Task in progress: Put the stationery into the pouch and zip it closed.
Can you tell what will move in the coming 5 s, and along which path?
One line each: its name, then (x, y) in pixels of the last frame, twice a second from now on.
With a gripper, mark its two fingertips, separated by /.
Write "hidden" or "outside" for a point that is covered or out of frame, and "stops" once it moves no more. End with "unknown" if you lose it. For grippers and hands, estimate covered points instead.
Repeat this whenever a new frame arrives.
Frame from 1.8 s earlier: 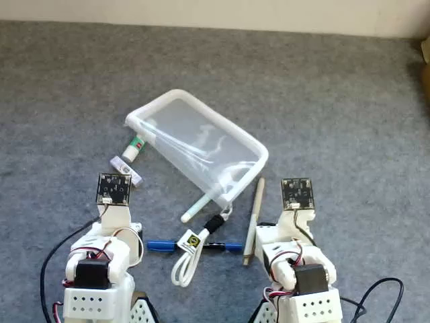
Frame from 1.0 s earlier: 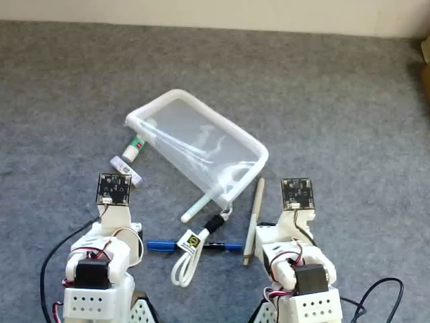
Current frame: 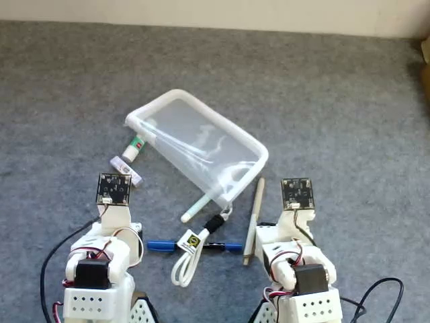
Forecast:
translucent white zipper pouch: (198, 147) (198, 147) (198, 147) (198, 147) (198, 147) (198, 146) (197, 143) (192, 134) (185, 129) (180, 127) (179, 126)
right gripper: (263, 225)/(270, 225) (264, 225)/(271, 225) (256, 205)/(262, 203) (229, 214)/(247, 214) (208, 221)/(234, 224) (210, 221)/(228, 225) (209, 215)/(220, 219) (199, 193)/(210, 190) (187, 190)/(196, 183) (180, 184)/(189, 178) (178, 181)/(187, 174)

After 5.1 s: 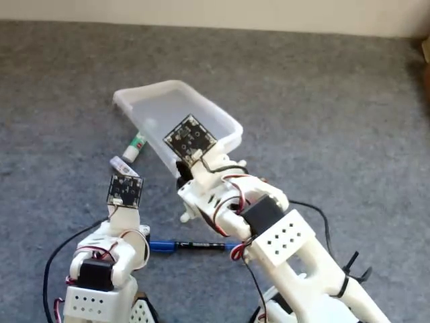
translucent white zipper pouch: (179, 126) (182, 122) (178, 127) (177, 132) (175, 131) (173, 130) (169, 134) (167, 136) (163, 137) (168, 137) (171, 138)
left gripper: (126, 237)/(133, 238) (120, 196)/(129, 196) (125, 186)/(166, 191) (122, 177)/(168, 179) (125, 171)/(167, 173) (127, 166)/(158, 168) (119, 165)/(125, 165) (117, 165)/(123, 165) (110, 164)/(116, 164) (108, 166)/(123, 166) (105, 166)/(129, 167)
right gripper: (178, 180)/(187, 174) (183, 168)/(192, 161) (172, 166)/(181, 158) (170, 181)/(180, 174) (171, 186)/(180, 179) (174, 190)/(183, 182) (189, 194)/(197, 187) (213, 180)/(221, 172) (230, 177)/(239, 170) (231, 186)/(241, 178) (231, 196)/(240, 188)

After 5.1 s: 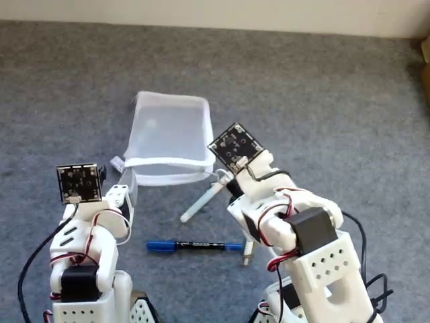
translucent white zipper pouch: (171, 139) (177, 144) (174, 148) (170, 153) (149, 146) (138, 144) (137, 147) (138, 150) (139, 152) (139, 154) (135, 154)
left gripper: (104, 166)/(130, 168) (116, 172)/(132, 173) (118, 167)/(129, 169) (117, 159)/(125, 163) (97, 158)/(104, 164) (85, 160)/(92, 167) (85, 162)/(91, 170) (86, 164)/(92, 172) (87, 165)/(93, 173) (88, 166)/(94, 174) (84, 168)/(91, 175)
right gripper: (231, 198)/(240, 190) (224, 203)/(233, 196) (221, 205)/(231, 199) (219, 205)/(229, 202) (224, 190)/(242, 184) (228, 178)/(252, 174) (228, 170)/(251, 173) (229, 165)/(249, 173) (229, 160)/(249, 170) (227, 161)/(246, 171) (229, 160)/(244, 168)

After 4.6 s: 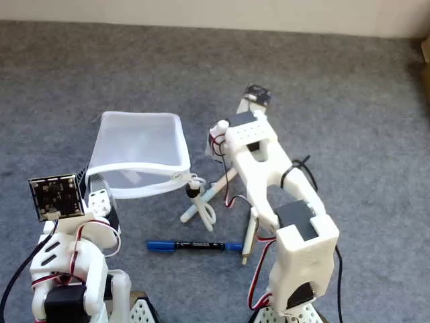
translucent white zipper pouch: (139, 154) (134, 154) (130, 154) (125, 145) (142, 137) (182, 140) (190, 137) (195, 136) stops
pastel pink and blue pen: (214, 191) (215, 190) (216, 190) (232, 176) (240, 163) (252, 150) (261, 110) (250, 88) (213, 89) (197, 89) (202, 81)
left gripper: (88, 166)/(95, 174) (83, 169)/(90, 175) (77, 171)/(85, 176) (69, 166)/(77, 174) (80, 156)/(88, 165) (120, 132)/(127, 137) (134, 130)/(141, 134) (138, 128)/(145, 131) stops
right gripper: (227, 161)/(245, 172) (229, 159)/(243, 167) (231, 157)/(241, 162) (233, 143)/(244, 146) (248, 124)/(260, 127) (272, 99)/(288, 105) (293, 64)/(312, 72) (273, 47)/(294, 50) (222, 55)/(242, 53) (205, 63)/(224, 59) (215, 56)/(234, 50)

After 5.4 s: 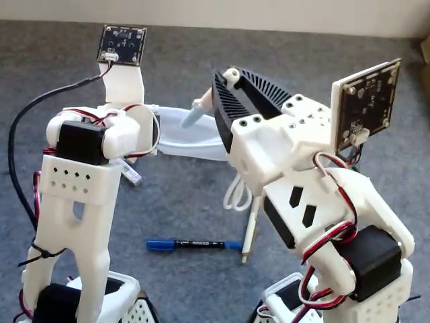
translucent white zipper pouch: (193, 133) (193, 133) (193, 133) (193, 133) (193, 133) (190, 130) (170, 116) (158, 108) (158, 111) (157, 114) (157, 115)
pastel pink and blue pen: (207, 101) (205, 118) hidden hidden (205, 137) (202, 133) (186, 117) (176, 108) stops
left gripper: (136, 125)/(143, 129) (136, 125)/(143, 129) (136, 125)/(143, 129) (136, 125)/(143, 129) (136, 125)/(143, 129) (132, 123)/(139, 126) (113, 112)/(120, 115) (101, 107)/(108, 110) (101, 110)/(109, 113) (101, 113)/(109, 115) (101, 114)/(109, 117)
right gripper: (216, 72)/(236, 68) (202, 94)/(220, 89) (196, 103)/(218, 90) (212, 118)/(235, 108) (261, 140)/(285, 138) (263, 170)/(288, 171) (260, 178)/(284, 180) (257, 185)/(280, 188) (251, 191)/(273, 195) (247, 196)/(268, 201) (247, 196)/(266, 201)

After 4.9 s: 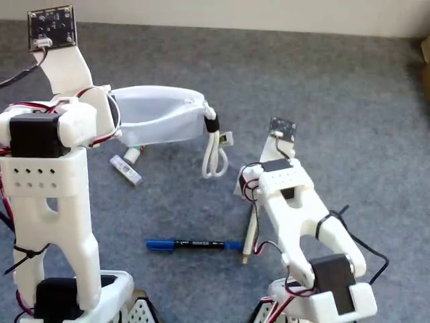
translucent white zipper pouch: (157, 115) (155, 115) (155, 114) (179, 119) (189, 126) (194, 134) stops
pastel pink and blue pen: (176, 111) (174, 111) (173, 111) (198, 119) (208, 127) (212, 135) (214, 139) (214, 139) (214, 139) hidden hidden
beige pen: (253, 221) (252, 221) (248, 220) (257, 199) (270, 188) (283, 181) (284, 166) (278, 144) (267, 125) (245, 108) (211, 94)
left gripper: (101, 114)/(109, 116) (101, 117)/(109, 119) (101, 117)/(109, 120) (121, 117)/(128, 120) (130, 121)/(137, 124) (136, 126)/(143, 129) stops
right gripper: (247, 196)/(267, 201) (248, 196)/(265, 200) (249, 196)/(260, 199) (260, 178)/(270, 181) (273, 166)/(283, 169) (286, 156)/(296, 159) (287, 142)/(298, 145) (281, 120)/(294, 123) (268, 105)/(281, 107) (245, 90)/(263, 90) (210, 77)/(228, 75)

